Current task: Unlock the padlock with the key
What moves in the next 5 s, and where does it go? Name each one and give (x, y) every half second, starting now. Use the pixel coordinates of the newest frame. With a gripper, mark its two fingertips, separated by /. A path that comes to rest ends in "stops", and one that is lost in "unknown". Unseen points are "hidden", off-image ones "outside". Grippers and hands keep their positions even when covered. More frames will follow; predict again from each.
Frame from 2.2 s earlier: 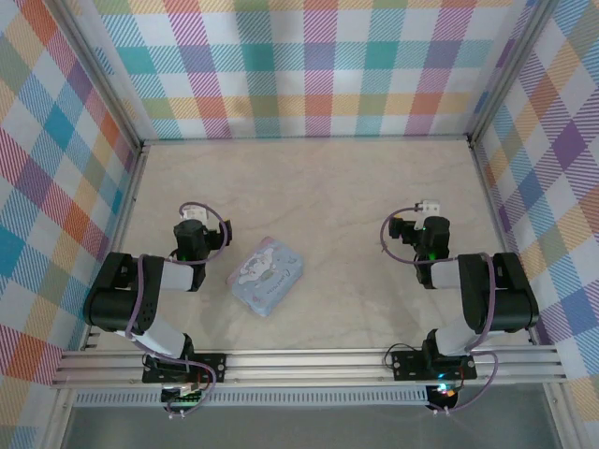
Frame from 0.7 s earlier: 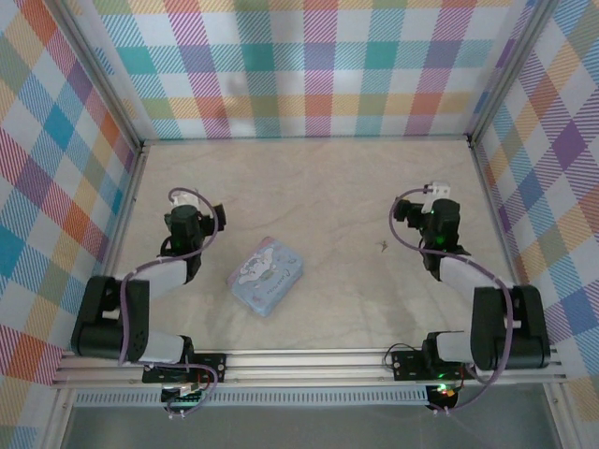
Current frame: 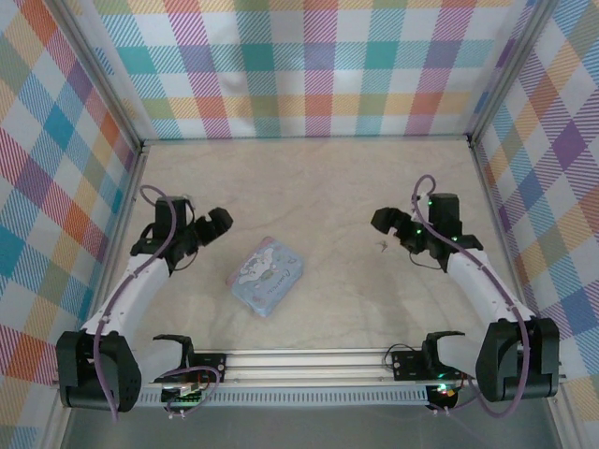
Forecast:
light blue cartoon tin box: (266, 276) (272, 276) (287, 273) (296, 263) (296, 257) (296, 257) (295, 257) (289, 254) (280, 249) stops
robot's left gripper: (204, 236)/(228, 220) (236, 271)/(258, 259) (266, 274)/(282, 267) (283, 275)/(300, 268) (259, 256)/(284, 246) (259, 227)/(288, 217) (274, 230)/(296, 223) (266, 249)/(282, 242) (238, 232)/(263, 223) (253, 238)/(272, 231) (264, 239)/(285, 231)
robot's right gripper: (373, 220)/(393, 233) (330, 264)/(348, 274) (309, 257)/(322, 265) (292, 224)/(305, 230) (311, 227)/(329, 234) (331, 258)/(353, 268) (324, 265)/(341, 277) (307, 240)/(319, 249) (302, 234)/(318, 244) (301, 242)/(314, 250) (306, 226)/(322, 234)

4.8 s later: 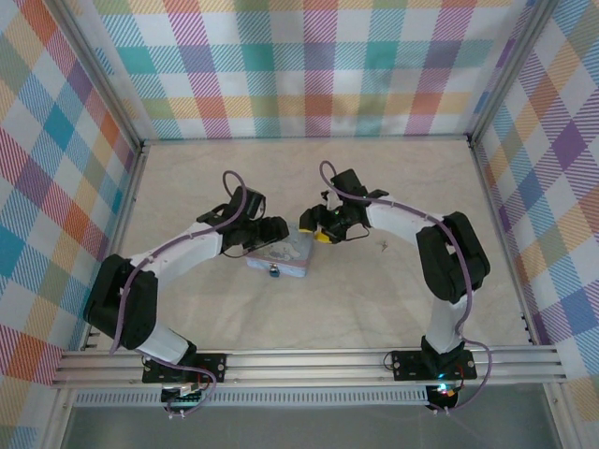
light blue cartoon tin box: (279, 248) (279, 248) (284, 247) (306, 239) stops
small blue padlock: (274, 271) (274, 271) (281, 271) (308, 262) stops
small silver key: (383, 245) (383, 245) (383, 245) (383, 245) (383, 245) (383, 245) (383, 245) (382, 245) (382, 245) (372, 234) (360, 219)
robot's left gripper: (267, 239)/(285, 233) (239, 233)/(265, 223) (253, 241)/(274, 233) (275, 242)/(296, 235) (276, 240)/(299, 232) (273, 233)/(298, 225) (280, 241)/(306, 235) (288, 250)/(314, 245) (288, 251)/(314, 246) (288, 251)/(314, 247) (295, 224)/(316, 219)
robot's right gripper: (301, 229)/(316, 236) (307, 230)/(323, 239) (304, 232)/(318, 240) (317, 216)/(332, 224) (320, 219)/(335, 227) (336, 214)/(354, 223) (381, 228)/(395, 234) (381, 240)/(391, 243) (383, 241)/(384, 242) (383, 235)/(383, 235) (381, 202)/(381, 202)

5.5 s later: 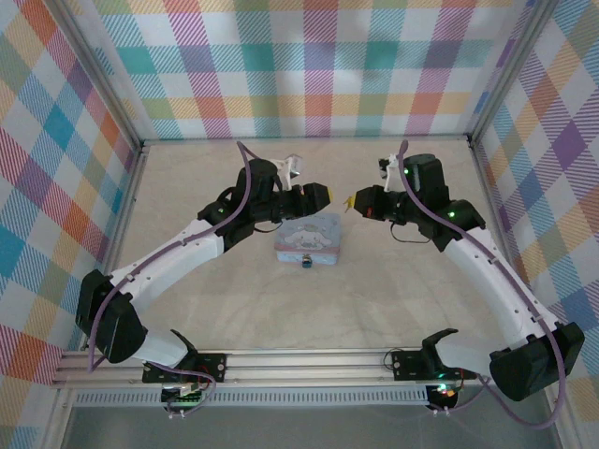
small silver key: (347, 205) (345, 205) (343, 204) (341, 204) (340, 213) (345, 226) (345, 226) (344, 226) (344, 226) (346, 225) (351, 222)
robot's left gripper: (319, 200)/(331, 196) (334, 201)/(343, 199) (339, 203)/(344, 202) (341, 204)/(341, 204) (335, 209)/(335, 209) (339, 224)/(339, 224) (340, 224)/(340, 224) (340, 224)/(340, 224) (340, 224)/(340, 224) (340, 224)/(340, 224) (302, 206)/(316, 204)
robot's right gripper: (354, 200)/(354, 200) (349, 202)/(349, 202) (348, 202)/(349, 202) (345, 201)/(354, 203) (352, 213)/(364, 217) (351, 209)/(353, 210) (347, 216)/(348, 216) (346, 222)/(347, 222) stops

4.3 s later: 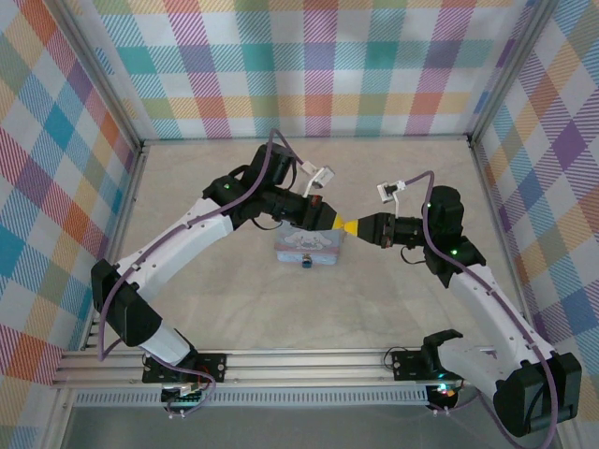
light blue cartoon tin box: (308, 239) (308, 239) (308, 239) (308, 239) (320, 238) (319, 234) (316, 231) (316, 231) (316, 231) (320, 227) (323, 224)
small blue padlock: (307, 262) (307, 262) (307, 262) (307, 262) (316, 261) (318, 257) (318, 254) (318, 254) (318, 254) (320, 250) (327, 247)
small silver key: (343, 226) (349, 223) (354, 220) (364, 224) hidden hidden hidden hidden hidden hidden hidden
robot's left gripper: (340, 224)/(340, 224) (327, 212)/(337, 213) (272, 225)/(297, 220) (273, 242)/(298, 234) (288, 235)/(311, 226) (289, 234)/(312, 225) (273, 230)/(302, 220) (282, 262)/(311, 259) (302, 260)/(329, 259) (309, 251)/(335, 255) (321, 250)/(343, 257)
robot's right gripper: (345, 227)/(345, 227) (345, 227)/(345, 227) (358, 219)/(358, 219) (369, 224)/(370, 224) (366, 225)/(367, 225) (354, 213)/(354, 213) (351, 211)/(351, 211) (354, 190)/(354, 190) (342, 191)/(342, 191) stops

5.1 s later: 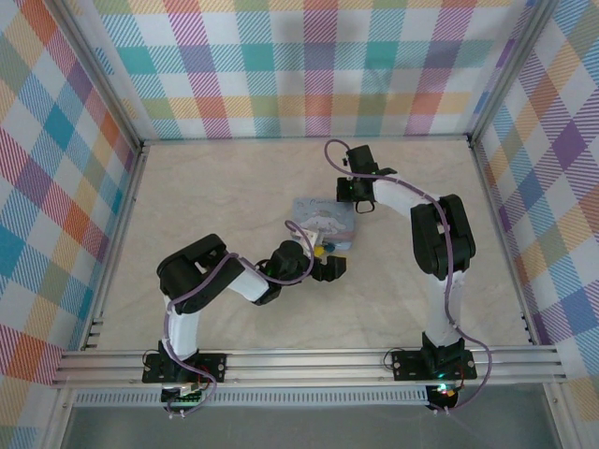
light blue cartoon tin box: (324, 224) (326, 223) (322, 222) (326, 223) (325, 222) (324, 221) (321, 218) (316, 218) stops
small blue padlock: (328, 247) (331, 246) (317, 246) (320, 246) (320, 246) (321, 244) (321, 241) (315, 241) stops
robot's left gripper: (325, 250)/(346, 259) (327, 249)/(347, 256) (318, 246)/(337, 250) (324, 247)/(338, 251) (324, 247)/(339, 251) (326, 245)/(341, 249) (324, 244)/(336, 246) (321, 245)/(329, 246) (321, 244)/(326, 244) (321, 242)/(331, 241) (314, 244)/(322, 243)
robot's right gripper: (343, 193)/(343, 193) (345, 192)/(345, 192) (341, 195)/(342, 195) (344, 195)/(344, 195) (372, 192)/(372, 192) (359, 219)/(359, 219) (357, 219)/(358, 219) (353, 216)/(353, 216) (351, 215)/(352, 215) stops

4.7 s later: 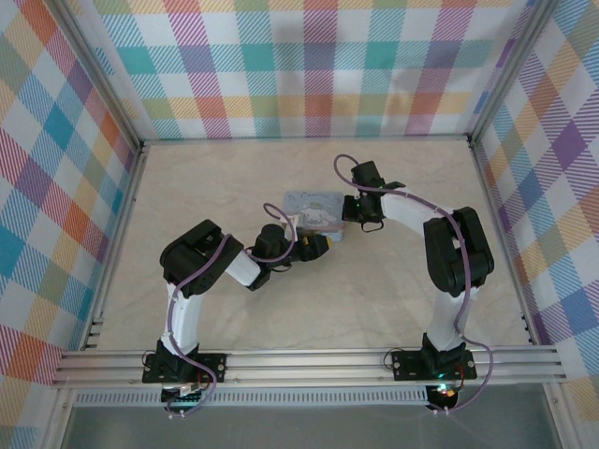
small blue padlock: (313, 239) (311, 238) (310, 238) (305, 235) (299, 233) (295, 231) (295, 228) stops
robot's left gripper: (321, 241)/(330, 240) (313, 245)/(320, 244) (313, 243)/(316, 243) (319, 240)/(326, 238) (309, 242)/(316, 241) (307, 242)/(311, 241) (308, 241)/(312, 240) (307, 241)/(311, 240) (306, 241)/(312, 239) (303, 239)/(306, 238) (305, 238)/(306, 238)

